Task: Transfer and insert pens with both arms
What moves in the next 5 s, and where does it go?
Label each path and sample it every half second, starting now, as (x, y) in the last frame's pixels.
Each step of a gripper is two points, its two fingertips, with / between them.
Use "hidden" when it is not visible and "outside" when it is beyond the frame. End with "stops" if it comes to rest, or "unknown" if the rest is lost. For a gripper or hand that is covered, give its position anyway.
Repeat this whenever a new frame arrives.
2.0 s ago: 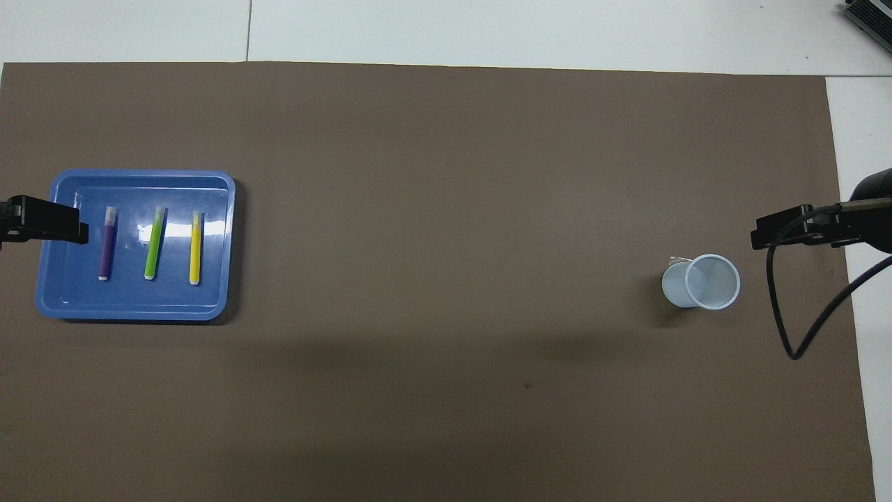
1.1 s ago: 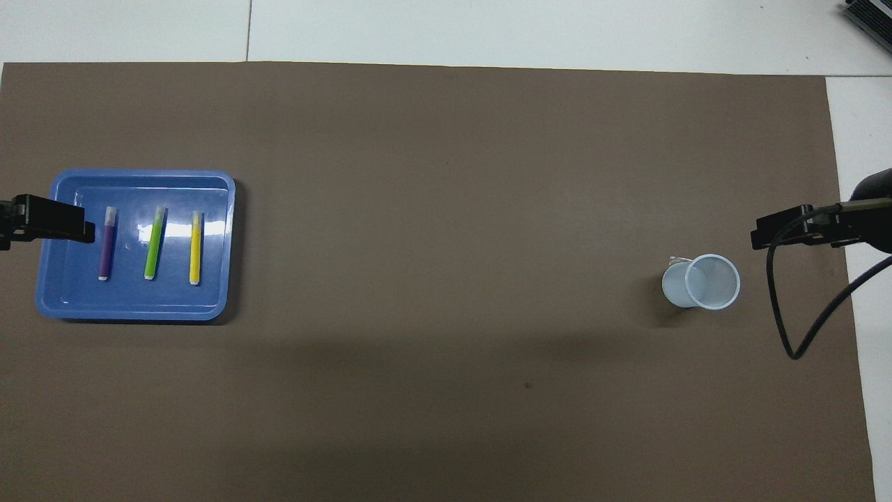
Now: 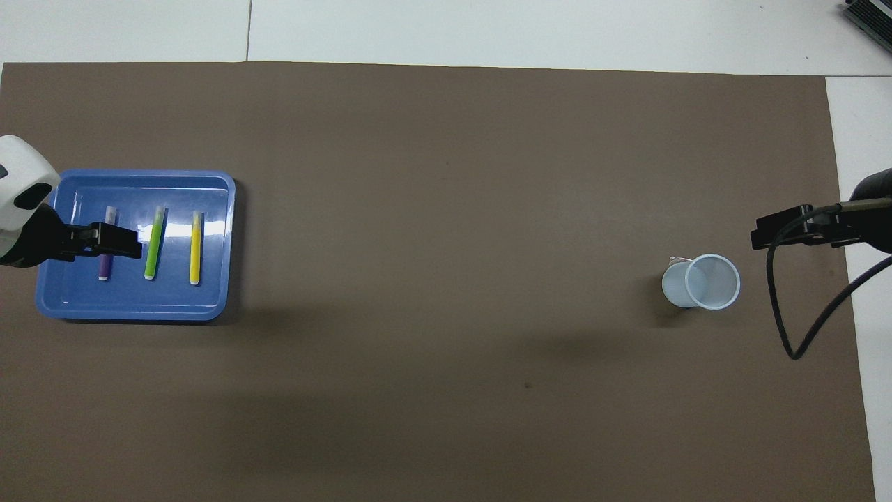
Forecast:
yellow pen: (195, 248) (195, 248) (195, 248) (195, 248) (195, 248) (194, 248) (191, 248) (189, 250) (176, 246) (190, 225) (227, 202)
robot's left gripper: (135, 249)/(72, 253) (165, 233)/(108, 236) (184, 225)/(133, 226) (198, 226)/(153, 226) (208, 233)/(164, 232) (207, 233)/(171, 232) (201, 231)/(183, 231) (196, 231)/(188, 231) (186, 233)/(177, 233) (187, 206)/(178, 210) (219, 183)/(215, 194)
robot's right gripper: (832, 238)/(758, 240) (832, 238)/(758, 240) (832, 238)/(758, 240) (832, 238)/(758, 240) (832, 238)/(758, 240) (832, 238)/(758, 240) (832, 238)/(758, 240) (832, 238)/(758, 240) (832, 238)/(758, 240) (827, 240)/(753, 242) (780, 239)/(706, 250)

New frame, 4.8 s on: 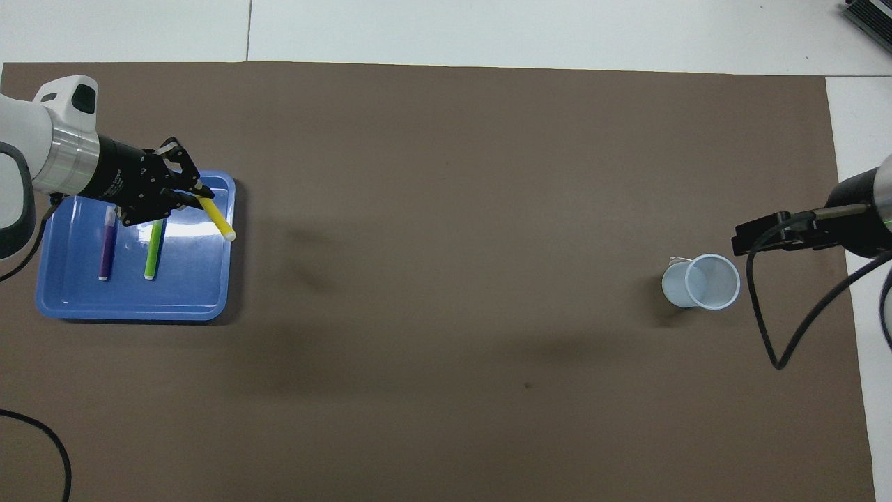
yellow pen: (212, 211) (242, 195) (268, 230) (291, 257) (308, 272) (309, 277) stops
robot's left gripper: (207, 193)/(201, 201) (237, 184)/(234, 196) (266, 218)/(264, 230) (289, 253)/(287, 266) (305, 267)/(304, 280) (305, 270)/(304, 283) (306, 271)/(304, 284) (305, 272)/(304, 285) (305, 273)/(304, 286) (304, 273)/(303, 286) (302, 260)/(298, 299)
robot's right gripper: (814, 241)/(740, 246) (725, 235)/(657, 251) (609, 228)/(545, 227) (491, 247)/(429, 227) (388, 296)/(321, 270) (354, 286)/(301, 263) (343, 279)/(305, 262) (338, 275)/(311, 263) (331, 272)/(318, 265) stops

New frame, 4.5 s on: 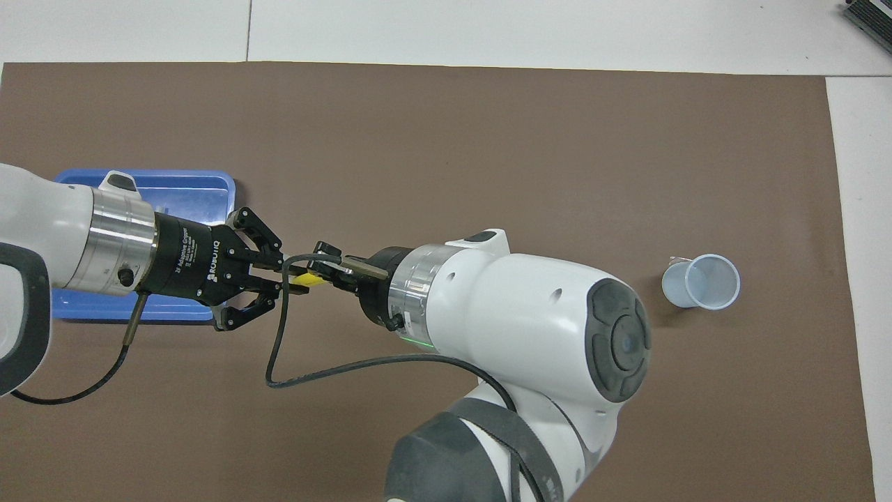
yellow pen: (311, 279) (316, 279) (375, 274) (453, 267) (595, 254) hidden hidden hidden hidden (700, 275) (701, 275)
robot's left gripper: (304, 273)/(303, 286) (302, 260)/(298, 299) (284, 276)/(271, 312) (211, 290)/(185, 310) (139, 272)/(106, 277) (110, 259)/(83, 258) (120, 243)/(95, 242) (135, 231)/(107, 230) (147, 225)/(120, 224) (157, 223)/(132, 222) (162, 224)/(137, 224)
robot's right gripper: (330, 271)/(318, 266) (334, 271)/(322, 266) (374, 263)/(362, 259) (462, 253)/(451, 253) (609, 235)/(599, 241) (698, 215)/(690, 226) (729, 234)/(723, 244) (719, 248)/(712, 256) (726, 261)/(716, 272) (717, 250)/(689, 278) (679, 250)/(639, 280)

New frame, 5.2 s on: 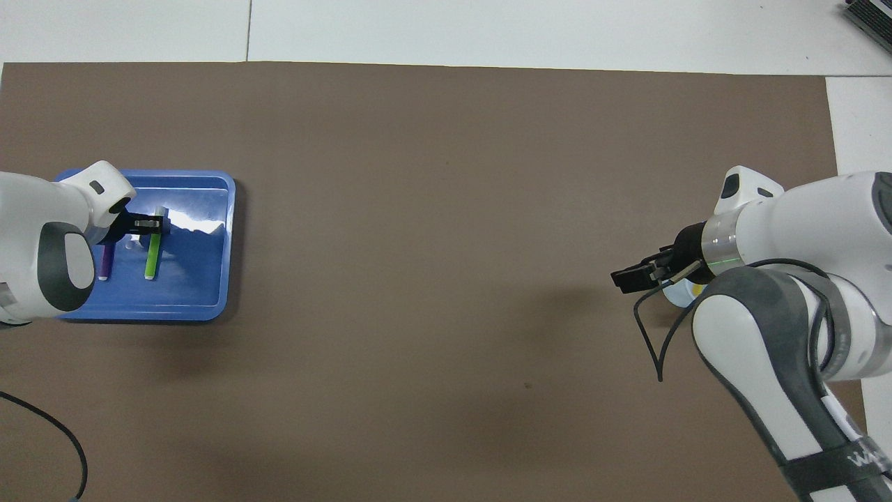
green pen: (155, 244) (148, 246) (141, 248) (139, 248) (180, 245) (217, 235) (237, 242) (248, 257) (259, 259) hidden hidden
robot's left gripper: (164, 226)/(139, 225) (158, 224)/(150, 224) (153, 231)/(145, 230) (137, 228)/(128, 230) (179, 227)/(172, 235) (217, 220)/(214, 231) (242, 239)/(240, 250) (244, 249)/(242, 261) (258, 253)/(255, 265) stops
robot's right gripper: (661, 255)/(616, 278) (588, 273)/(537, 270) (543, 283)/(494, 262) (520, 284)/(474, 255) (458, 283)/(415, 253) (371, 291)/(335, 259) (320, 250)/(283, 211) (284, 272)/(243, 237) (273, 276)/(232, 250) (280, 270)/(241, 247) (269, 264)/(250, 254)

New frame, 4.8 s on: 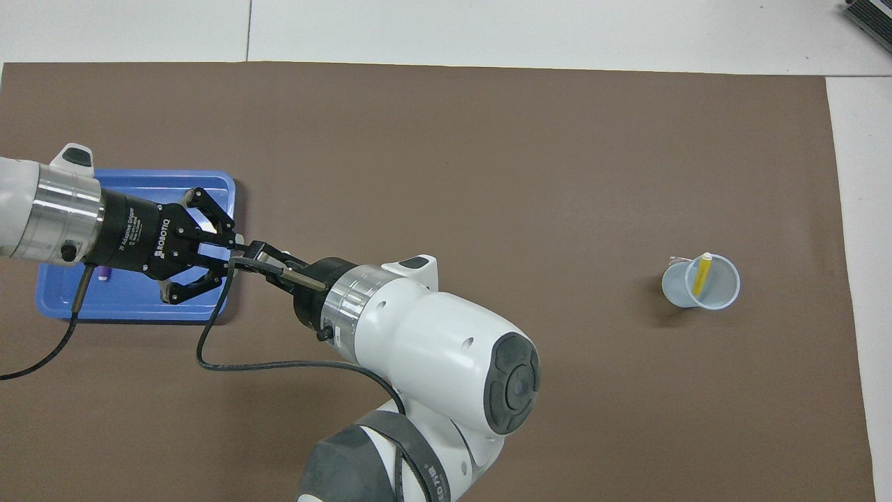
green pen: hidden hidden hidden (259, 265) (259, 265) (261, 264) (276, 259) (332, 251) (445, 248) hidden hidden
robot's left gripper: (257, 253)/(255, 265) (257, 253)/(254, 265) (257, 253)/(254, 266) (256, 254)/(254, 266) (256, 255)/(253, 267) (254, 254)/(252, 266) (248, 252)/(245, 268) (242, 256)/(235, 278) (188, 267)/(175, 282) (114, 272)/(96, 279) (93, 260)/(71, 263)
robot's right gripper: (270, 266)/(249, 253) (270, 263)/(252, 252) (278, 260)/(254, 247) (274, 260)/(259, 252) (273, 260)/(260, 253) (273, 260)/(259, 253) (287, 256)/(274, 249) (342, 246)/(329, 242) (449, 236)/(436, 237) (628, 214)/(618, 222) (712, 238)/(703, 248)

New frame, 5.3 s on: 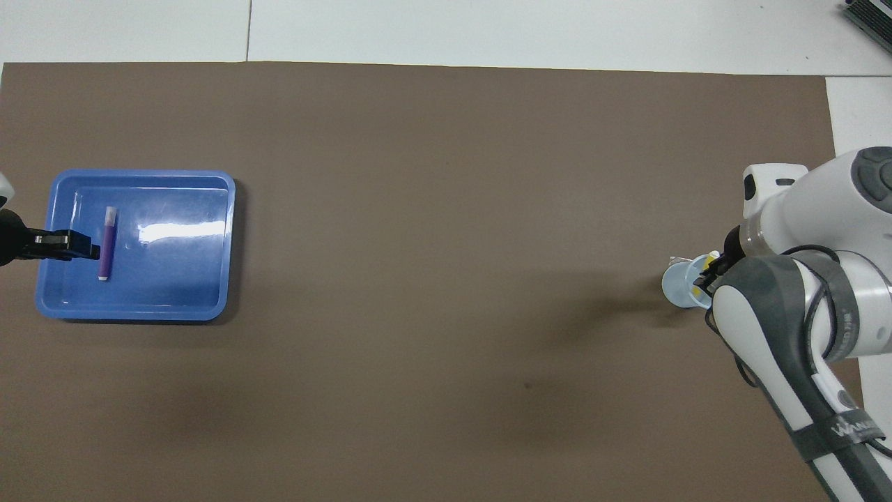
purple pen: (107, 244) (107, 244) (107, 244) (107, 244) (107, 244) (107, 244) (103, 246) (105, 249) (132, 247) (166, 246) (178, 237)
robot's left gripper: (94, 251)/(67, 253) (94, 238)/(67, 237) (106, 232)/(79, 228) (106, 227)/(80, 223) (113, 224)/(87, 220) (109, 220)/(98, 218) (109, 221)/(100, 219) (110, 226)/(101, 225) (134, 223)/(126, 227) (170, 232)/(165, 240) (185, 229)/(182, 239)
robot's right gripper: (713, 268)/(704, 277) (715, 276)/(705, 285) (731, 252)/(691, 287) (725, 246)/(683, 279) (729, 239)/(686, 272) (729, 244)/(681, 271) (650, 261)/(598, 268) (559, 264)/(512, 243) (510, 273)/(470, 240) (495, 280)/(448, 262) (495, 277)/(447, 262)

